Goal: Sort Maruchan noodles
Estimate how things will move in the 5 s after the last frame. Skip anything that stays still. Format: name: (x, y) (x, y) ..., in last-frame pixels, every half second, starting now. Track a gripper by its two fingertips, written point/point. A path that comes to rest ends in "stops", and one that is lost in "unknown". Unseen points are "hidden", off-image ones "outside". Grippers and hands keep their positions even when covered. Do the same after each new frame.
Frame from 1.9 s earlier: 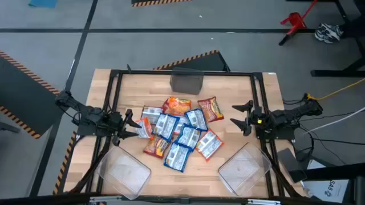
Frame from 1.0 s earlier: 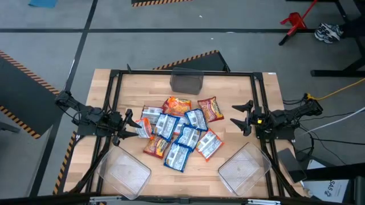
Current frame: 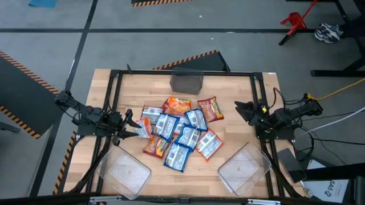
red noodle packet: (211, 109) (211, 109) (211, 109) (211, 109) (211, 109) (211, 109) (211, 109) (210, 109) (208, 108) (206, 101) (204, 94)
robot's left gripper: (141, 128)/(138, 134) (123, 105)/(117, 110) (118, 97)/(112, 102) (119, 87)/(114, 90) (122, 83)/(120, 86) (122, 82)/(120, 86) stops
robot's right gripper: (235, 108)/(234, 103) (236, 104)/(236, 101) (243, 99)/(239, 97) (239, 93)/(245, 86) (226, 122)/(234, 113) (219, 116)/(225, 107) (218, 121)/(225, 112) (220, 118)/(224, 113) (222, 117)/(222, 117) (219, 109)/(219, 109) (211, 93)/(211, 93)

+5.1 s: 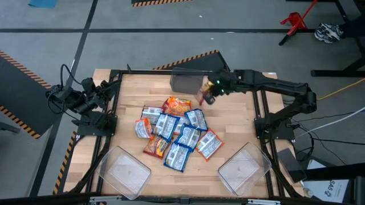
red noodle packet: (204, 93) (185, 76) (184, 78) (187, 79) stops
blue noodle packet: (196, 120) (196, 120) (196, 120) (196, 120) (196, 120) (196, 120) (197, 119) (198, 118) (199, 117) (213, 153) (235, 170)
robot's right gripper: (208, 88)/(208, 88) (187, 72)/(187, 72) (185, 72)/(185, 72) (200, 74)/(203, 70) (188, 95)/(191, 89) (190, 125)/(194, 117) (190, 124)/(198, 115) (196, 119)/(196, 119) (195, 116)/(195, 116) (211, 145)/(211, 145) (238, 173)/(238, 173)

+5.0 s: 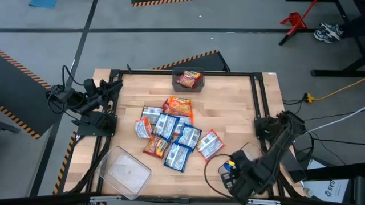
orange and white noodle packet: (210, 145) (210, 145) (210, 145) (210, 145) (210, 144) (210, 143) (210, 143) (199, 140) (184, 137) (148, 129) (134, 167)
robot's right gripper: (238, 173)/(238, 173) (241, 167)/(241, 167) (232, 172)/(238, 164) (207, 148)/(216, 137) (203, 154)/(210, 145) (204, 158)/(212, 147) (210, 151)/(216, 144) (207, 150)/(207, 149) (187, 139)/(187, 139) (151, 139)/(151, 139) (139, 173)/(139, 173)

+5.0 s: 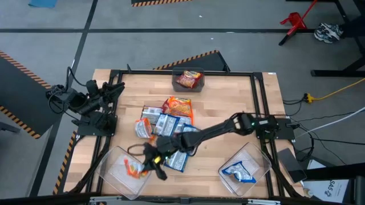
orange and white noodle packet: (134, 167) (136, 167) (135, 169) (133, 172) (131, 175) stops
red noodle packet: (157, 146) (157, 146) (157, 146) (157, 146) (157, 146) (156, 145) (157, 142) (162, 136) (171, 118) (181, 91) (186, 80)
robot's right gripper: (139, 173)/(139, 173) (138, 175)/(136, 170) (139, 178)/(135, 166) (145, 161)/(144, 148) (162, 158)/(160, 146) (161, 159)/(159, 149) (162, 149)/(162, 144) (160, 148)/(160, 148) (167, 110)/(167, 110) (185, 69)/(185, 69) (192, 69)/(192, 69)

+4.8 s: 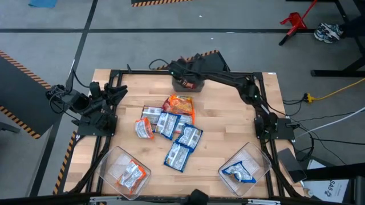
orange noodle packet: (181, 105) (181, 105) (181, 105) (181, 105) (181, 105) (181, 105) (181, 105) (181, 105) (183, 105) (185, 106) (169, 110)
robot's right gripper: (191, 66)/(191, 66) (188, 78)/(188, 78) (182, 86)/(183, 84) (187, 82)/(191, 77) (191, 89)/(195, 85) (188, 81)/(192, 76) (172, 107)/(174, 101) (173, 114)/(178, 101) (175, 109)/(181, 101) (177, 108)/(178, 108) (160, 109)/(160, 109)

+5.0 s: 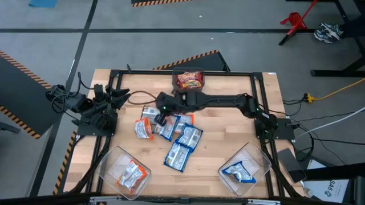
orange noodle packet: (169, 110) (141, 141) (132, 160) (133, 166) (133, 167) (130, 171) (131, 174) stops
robot's right gripper: (160, 109)/(160, 109) (140, 138)/(140, 138) (131, 155)/(131, 155) (130, 160)/(130, 160) (130, 159)/(130, 159) (134, 171)/(133, 169) (135, 171)/(132, 160) (145, 146)/(144, 134) (148, 143)/(147, 129) (148, 133)/(148, 126) (148, 132)/(148, 132)

